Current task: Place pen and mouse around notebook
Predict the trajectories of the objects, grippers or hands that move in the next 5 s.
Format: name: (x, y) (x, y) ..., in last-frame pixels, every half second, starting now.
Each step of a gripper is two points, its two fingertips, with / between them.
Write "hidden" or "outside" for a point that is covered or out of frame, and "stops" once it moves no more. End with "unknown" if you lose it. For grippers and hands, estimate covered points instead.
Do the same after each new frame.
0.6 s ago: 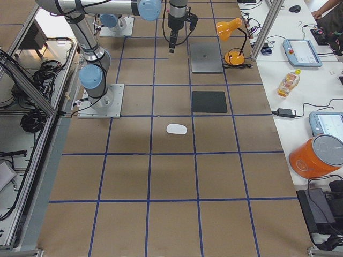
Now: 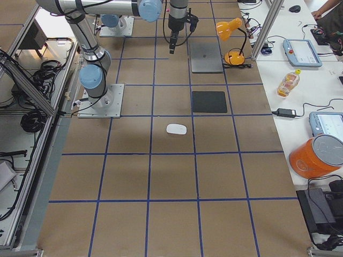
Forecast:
white computer mouse: (176, 129) (176, 129) (176, 129) (176, 129) (176, 129) (176, 129) (176, 129) (176, 129) (184, 123) (195, 115) (203, 108)
pink pen: hidden hidden (174, 10) (174, 10) (174, 10) (175, 12) (179, 20) (183, 29) (180, 39) (174, 51) (171, 57)
right gripper: (171, 54)/(171, 50) (175, 81)/(175, 77) (177, 107)/(178, 103) (179, 123)/(180, 118) (180, 133)/(180, 128) (178, 135)/(178, 128) (178, 135)/(178, 128) (178, 134)/(178, 128) (186, 128)/(186, 122) (197, 120)/(197, 113) (206, 113)/(206, 107)
left gripper: outside outside (175, 8)/(175, 5) (175, 10)/(175, 8) (174, 12)/(174, 9) (176, 13)/(176, 11) (179, 20)/(181, 19) (183, 28)/(186, 28) (180, 38)/(183, 38) (173, 49)/(177, 49) (169, 55)/(174, 55)

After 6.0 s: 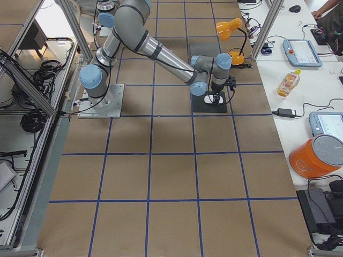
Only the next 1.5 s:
right gripper: (217, 104)/(216, 97) (204, 86)/(204, 81) (192, 69)/(192, 65) (183, 55)/(183, 51)

